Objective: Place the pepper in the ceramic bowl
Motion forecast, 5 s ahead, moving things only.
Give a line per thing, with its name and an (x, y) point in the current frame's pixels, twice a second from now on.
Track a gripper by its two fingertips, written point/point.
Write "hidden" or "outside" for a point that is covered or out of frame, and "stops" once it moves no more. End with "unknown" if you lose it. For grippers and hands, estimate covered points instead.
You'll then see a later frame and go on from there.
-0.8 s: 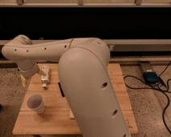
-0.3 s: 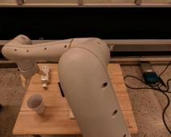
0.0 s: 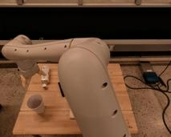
robot's right gripper: (26, 89)/(44, 77) (26, 89)/(44, 77) (26, 89)/(44, 77) (26, 89)/(44, 77) (28, 88)/(46, 76) (48, 85)/(65, 72) (68, 88)/(84, 76) (87, 99)/(102, 87) (93, 107)/(107, 93) (93, 107)/(107, 93) (99, 112)/(107, 97)

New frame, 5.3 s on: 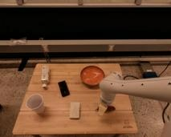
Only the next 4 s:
dark red pepper: (106, 109) (106, 109) (106, 111) (107, 109) (105, 100) (101, 90) (95, 79) (93, 73) (95, 73)
robot's right gripper: (100, 115)/(107, 99) (99, 117)/(106, 102) (102, 114)/(106, 107) (104, 111)/(105, 110) (103, 102)/(104, 101) (99, 88)/(100, 87) (90, 80)/(93, 77) (86, 78)/(94, 68) (88, 75)/(98, 66)

